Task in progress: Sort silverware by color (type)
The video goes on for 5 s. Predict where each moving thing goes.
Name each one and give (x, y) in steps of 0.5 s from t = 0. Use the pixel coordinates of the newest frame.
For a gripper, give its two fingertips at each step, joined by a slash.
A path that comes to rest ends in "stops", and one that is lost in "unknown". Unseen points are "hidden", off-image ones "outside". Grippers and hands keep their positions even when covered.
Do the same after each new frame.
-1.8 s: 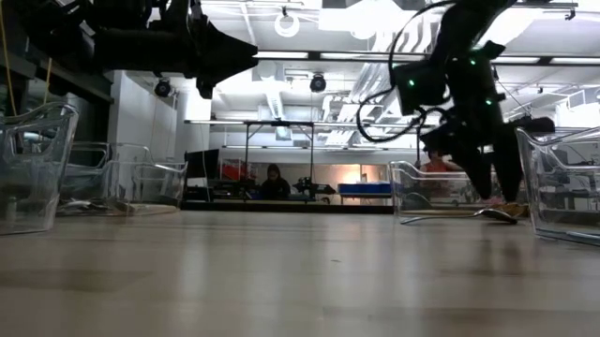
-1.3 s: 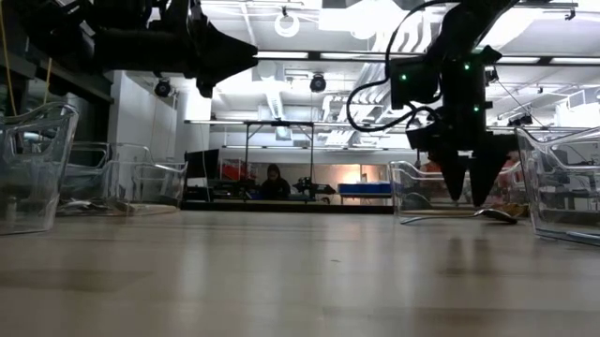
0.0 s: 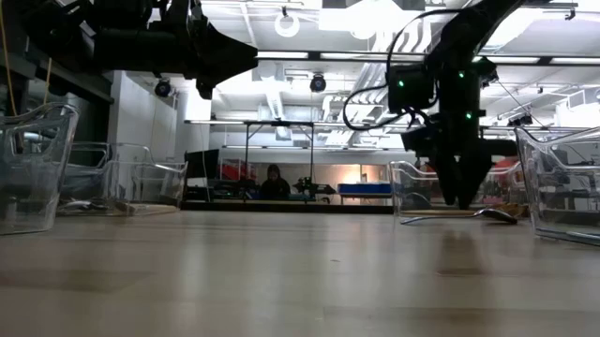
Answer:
metal spoon: (468, 216) (468, 216) (471, 217) (472, 217) (452, 173) (412, 118) (357, 83) (324, 80) (335, 65) (408, 28) hidden
robot's right gripper: (463, 207)/(451, 204) (473, 231)/(461, 226) (471, 231)/(470, 231) (471, 232)/(471, 232) (444, 189)/(444, 189) (426, 118)/(426, 118) (348, 76)/(348, 76) (313, 77)/(313, 77) (317, 51)/(316, 52) outside outside

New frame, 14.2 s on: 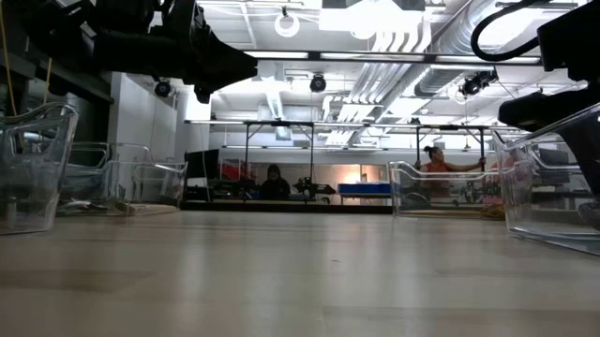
robot's left gripper: (258, 72)/(258, 64) (258, 72)/(258, 64) (258, 72)/(258, 64) (258, 72)/(258, 64) (257, 76)/(258, 68) (257, 75)/(258, 67) (254, 52)/(253, 45) (239, 46)/(237, 41) (240, 41)/(237, 34) stops
robot's right gripper: outside outside outside outside/(557, 58) (503, 9)/(480, 33) (360, 50)/(362, 55) (324, 18)/(323, 28) (333, 55)/(335, 64) (329, 17)/(323, 34) (329, 26)/(323, 43) (325, 42)/(325, 43)

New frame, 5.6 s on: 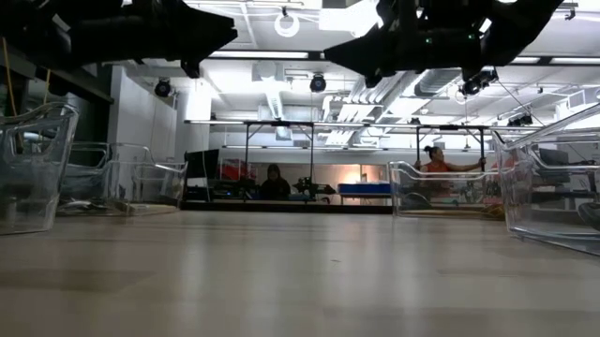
robot's left gripper: (238, 34)/(236, 26) (231, 19)/(231, 19) (206, 8)/(206, 8) (169, 19)/(169, 19) (156, 26)/(156, 26) (137, 41)/(137, 41) (146, 46)/(146, 46) (152, 77)/(152, 77) stops
robot's right gripper: (325, 55)/(325, 55) (325, 62)/(325, 62) (326, 69)/(326, 69) (326, 69)/(326, 69) (326, 70)/(326, 70) (328, 76)/(328, 76) (329, 81)/(329, 81) (329, 80)/(329, 80) (346, 70)/(346, 70) (429, 42)/(429, 42) (458, 47)/(458, 47)

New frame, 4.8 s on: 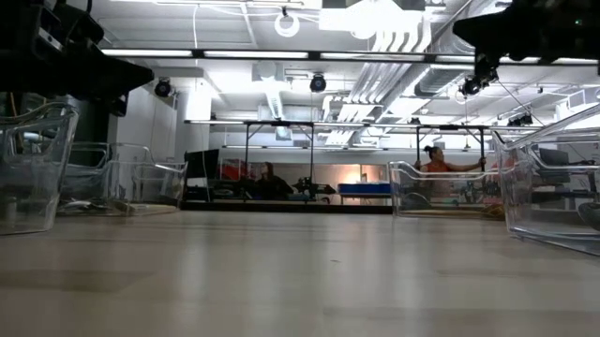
robot's right gripper: (452, 29)/(452, 29) (462, 62)/(462, 62) (469, 100)/(469, 100) (487, 92)/(487, 92) (491, 94)/(491, 94) (491, 91)/(491, 91) (493, 63)/(493, 63) (493, 70)/(493, 70) stops

